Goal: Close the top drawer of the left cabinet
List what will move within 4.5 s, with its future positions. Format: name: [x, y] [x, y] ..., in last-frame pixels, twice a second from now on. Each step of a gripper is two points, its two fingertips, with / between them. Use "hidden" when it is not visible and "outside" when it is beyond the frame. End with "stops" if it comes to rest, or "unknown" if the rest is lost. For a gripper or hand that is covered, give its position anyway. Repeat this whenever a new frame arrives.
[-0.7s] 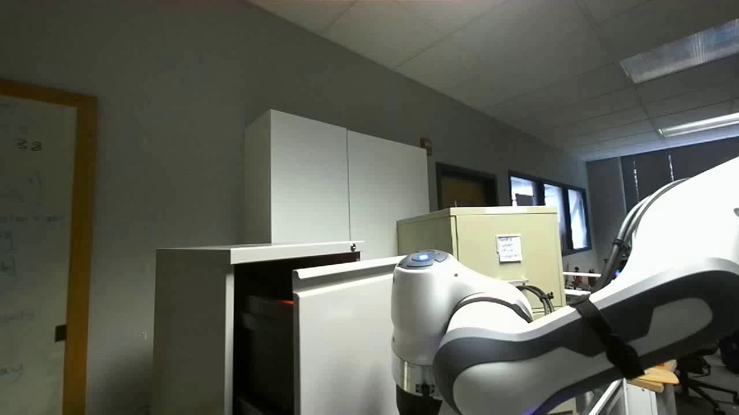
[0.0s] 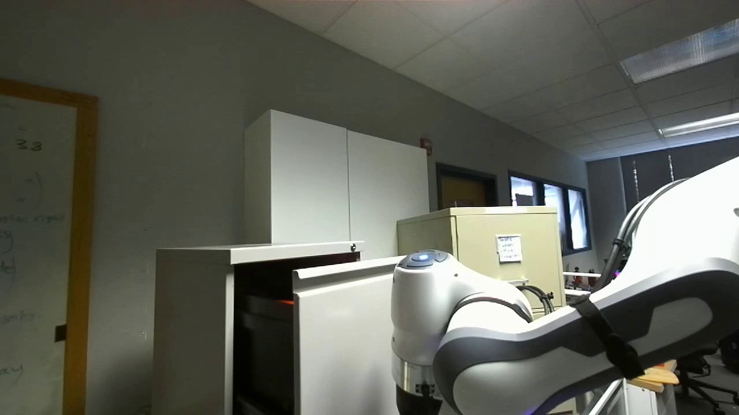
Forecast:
light gray cabinet drawer: [343, 340] [343, 340] [343, 340] [343, 340] [342, 340] [340, 339] [332, 337] [321, 336] [311, 333] [303, 330]
gripper: outside outside [430, 372]/[405, 393] [407, 315]/[403, 317] [375, 267]/[374, 267] [350, 277]/[349, 277] [327, 276]/[327, 276] [306, 274]/[305, 274] [289, 273]/[289, 273] [277, 273]/[276, 273]

